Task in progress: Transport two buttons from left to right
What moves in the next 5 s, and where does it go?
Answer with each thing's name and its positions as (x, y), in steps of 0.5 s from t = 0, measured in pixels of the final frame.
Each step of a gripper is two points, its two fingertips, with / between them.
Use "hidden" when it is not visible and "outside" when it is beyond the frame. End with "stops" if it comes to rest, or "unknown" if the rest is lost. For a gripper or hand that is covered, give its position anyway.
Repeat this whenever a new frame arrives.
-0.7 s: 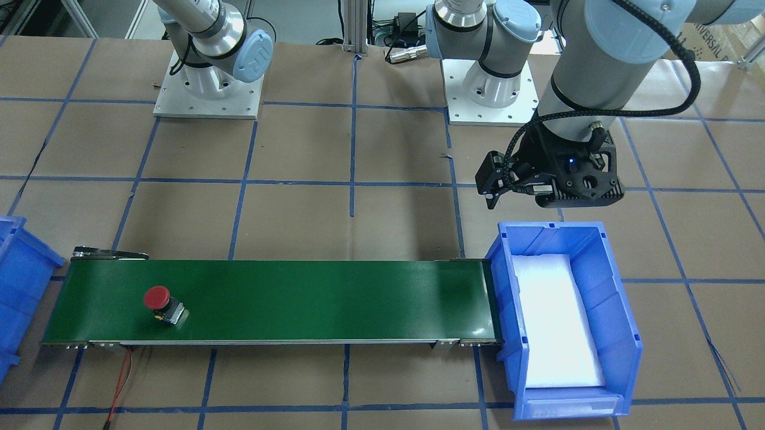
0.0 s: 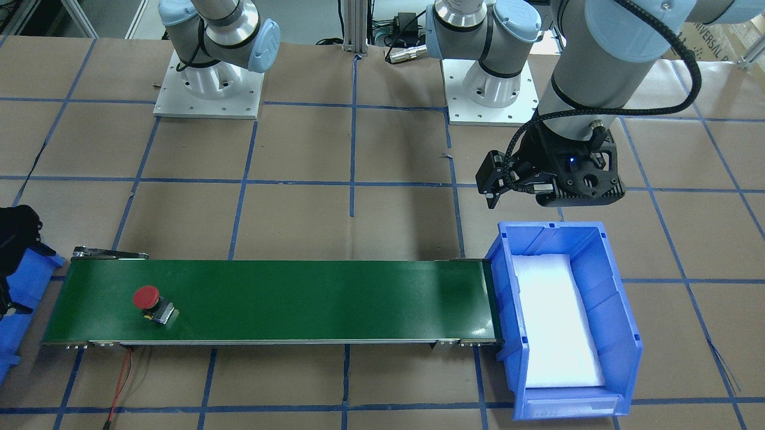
red push button: (154, 305) (147, 305) (139, 305) (132, 305) (125, 305) (119, 305) (114, 306) hidden hidden hidden hidden
robot's right gripper: (45, 255)/(23, 308) (98, 278)/(72, 326) (129, 275)/(107, 323) (136, 273)/(114, 320) (134, 273)/(111, 320) (134, 274)/(112, 320) (118, 294)/(107, 318) (78, 290)/(68, 310) outside outside outside

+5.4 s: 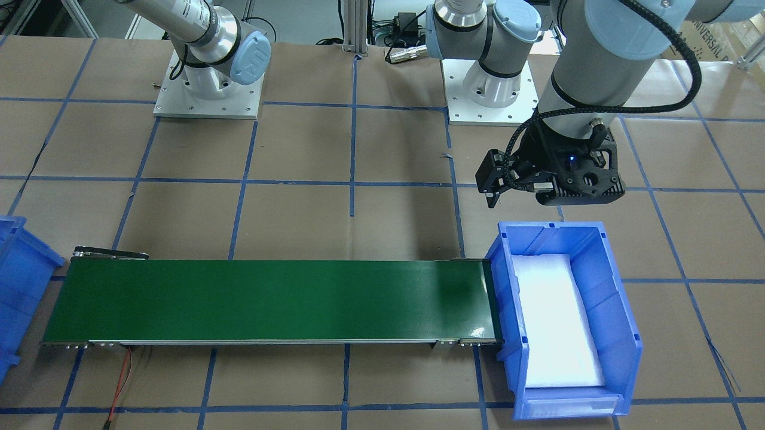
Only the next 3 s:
robot's right gripper: outside outside outside (4, 208)/outside (123, 186)/(69, 234) (191, 183)/(132, 217) (207, 189)/(141, 202)

